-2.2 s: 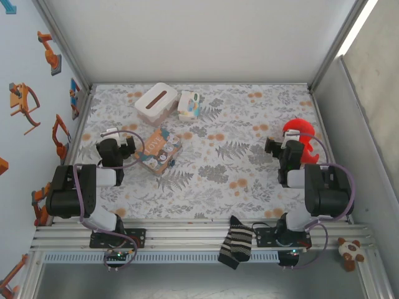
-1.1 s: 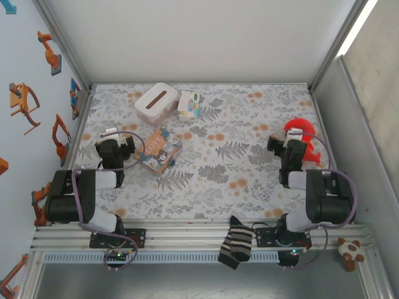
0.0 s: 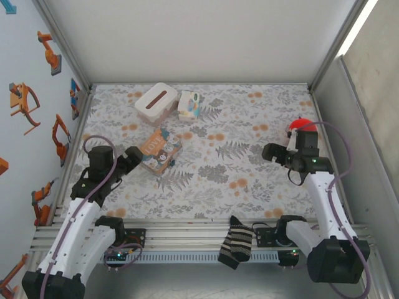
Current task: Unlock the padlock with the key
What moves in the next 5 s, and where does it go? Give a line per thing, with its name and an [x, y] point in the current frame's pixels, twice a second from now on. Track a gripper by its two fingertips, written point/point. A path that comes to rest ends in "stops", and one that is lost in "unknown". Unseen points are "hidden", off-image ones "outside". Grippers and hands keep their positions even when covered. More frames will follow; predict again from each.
orange LOVE tin box: [158, 151] [162, 148] [171, 140] [183, 130] stops
small blue padlock: [172, 163] [173, 161] [178, 154] [186, 146] stops
robot's left gripper: [121, 165]/[137, 152] [144, 165]/[153, 149] [151, 144]/[160, 130] [165, 133]/[176, 121] [147, 136]/[161, 126] [133, 145]/[148, 133] [133, 146]/[148, 134] [131, 146]/[146, 134] [128, 146]/[143, 134] [137, 146]/[147, 132] [155, 153]/[153, 133]
robot's right gripper: [266, 151]/[287, 158] [248, 170]/[268, 173] [247, 175]/[267, 178] [245, 183]/[259, 185] [241, 187]/[248, 187] [242, 188]/[247, 187] [243, 190]/[247, 189] [244, 191]/[247, 190] [247, 187]/[247, 187] [237, 165]/[237, 165] [211, 136]/[211, 136]

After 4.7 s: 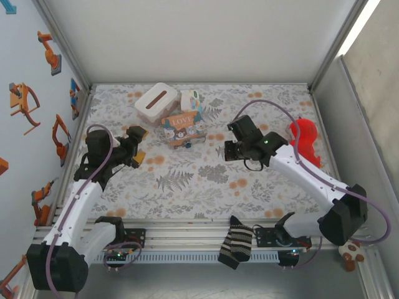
robot's left gripper: [143, 151]/[148, 133] [160, 151]/[156, 131] [169, 148]/[165, 130] [168, 141]/[164, 129] [165, 137]/[164, 134] [165, 137]/[164, 135] [160, 136]/[159, 136] [148, 130]/[149, 130] [148, 138]/[148, 138] stops
robot's right gripper: [228, 151]/[228, 151] [194, 133]/[194, 133] [168, 136]/[169, 136] [165, 138]/[165, 138] [167, 140]/[167, 140] [168, 139]/[168, 139] [173, 138]/[176, 137] [185, 142]/[194, 133] [161, 157]/[168, 143] [153, 154]/[158, 146] [150, 148]/[154, 142]

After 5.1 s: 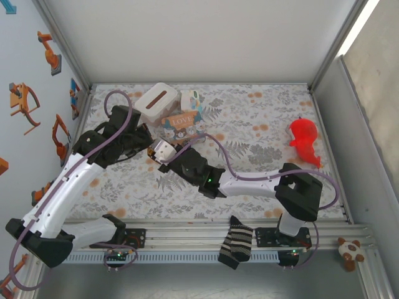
small silver key: hidden hidden hidden hidden hidden hidden hidden [187, 123] [184, 120] [182, 118] [178, 118]
robot's left gripper: [148, 137]/[148, 137] [147, 137]/[148, 136] [147, 135]/[147, 135] [146, 134]/[146, 134] [143, 136]/[150, 131] [129, 140]/[142, 130] [149, 127]/[159, 121] [173, 118]/[178, 115] [177, 118]/[181, 115] [179, 116]/[181, 114] [179, 115]/[180, 114]
robot's right gripper: [149, 147]/[153, 141] [150, 145]/[152, 144] [149, 143]/[151, 141] [149, 142]/[150, 140] [150, 141]/[150, 141] [170, 141]/[170, 140] [191, 129]/[191, 129] [189, 123]/[189, 123] [186, 120]/[186, 120] [184, 120]/[184, 120] [182, 120]/[182, 120]

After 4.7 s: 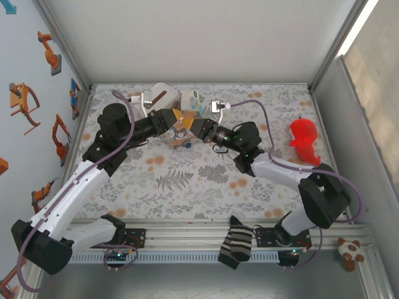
small silver key: [181, 118] [175, 118] [170, 118] [169, 120] [171, 124] stops
robot's left gripper: [179, 115]/[181, 114] [179, 114]/[179, 114] [168, 116]/[169, 116] [168, 123]/[168, 123] [171, 121]/[171, 121] [172, 121]/[173, 121] [173, 121]/[173, 121] [173, 121]/[173, 121] [173, 121]/[173, 121] [172, 120]/[172, 120] [168, 120]/[174, 120]
robot's right gripper: [184, 120]/[184, 120] [182, 120]/[182, 120] [190, 123]/[191, 122] [182, 128]/[185, 126] [171, 131]/[173, 130] [171, 130]/[172, 129] stops

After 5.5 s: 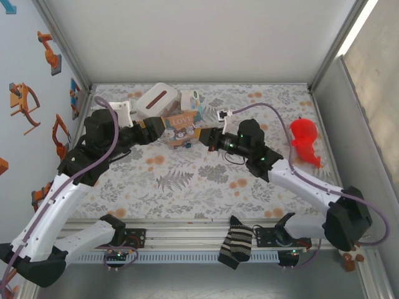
orange LOVE tin box: [185, 129] [185, 129] [185, 129] [186, 131] [188, 132] [190, 135] [191, 139] [191, 139] [191, 139] [193, 135] [194, 132]
small blue padlock: [188, 145] [188, 145] [188, 145] [188, 146] [188, 148] [187, 150] [185, 154] [185, 154] [185, 154] [185, 150] [186, 147]
robot's left gripper: [148, 122]/[163, 121] [174, 122]/[191, 122] [195, 118]/[211, 119] [203, 122]/[219, 123] [201, 124]/[217, 125] [206, 138]/[222, 142] [203, 135]/[221, 139] [164, 146]/[183, 143] [169, 152]/[185, 144] [175, 144]/[189, 135] [177, 139]/[191, 132]
robot's right gripper: [196, 131]/[196, 131] [239, 135]/[239, 135] [251, 143]/[251, 143] [253, 145]/[253, 145] [253, 146]/[253, 146] [254, 149]/[254, 149] [248, 148]/[248, 148] [227, 145]/[227, 145] [200, 143]/[200, 143] [197, 138]/[197, 138] [203, 134]/[203, 134]

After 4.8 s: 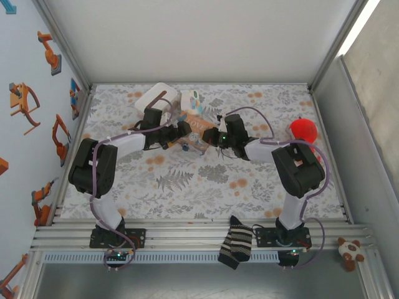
robot's left gripper: [177, 140]/[191, 132] [170, 143]/[185, 138] [171, 152]/[182, 149] [179, 153]/[186, 151] [184, 145]/[189, 144] [187, 144]/[191, 143] [185, 145]/[191, 145] [181, 142]/[187, 142] [185, 141]/[190, 141] [187, 140]/[191, 140] [192, 145]/[196, 144]
robot's right gripper: [202, 136]/[202, 136] [202, 134]/[202, 134] [199, 126]/[199, 126] [199, 130]/[199, 131] stops

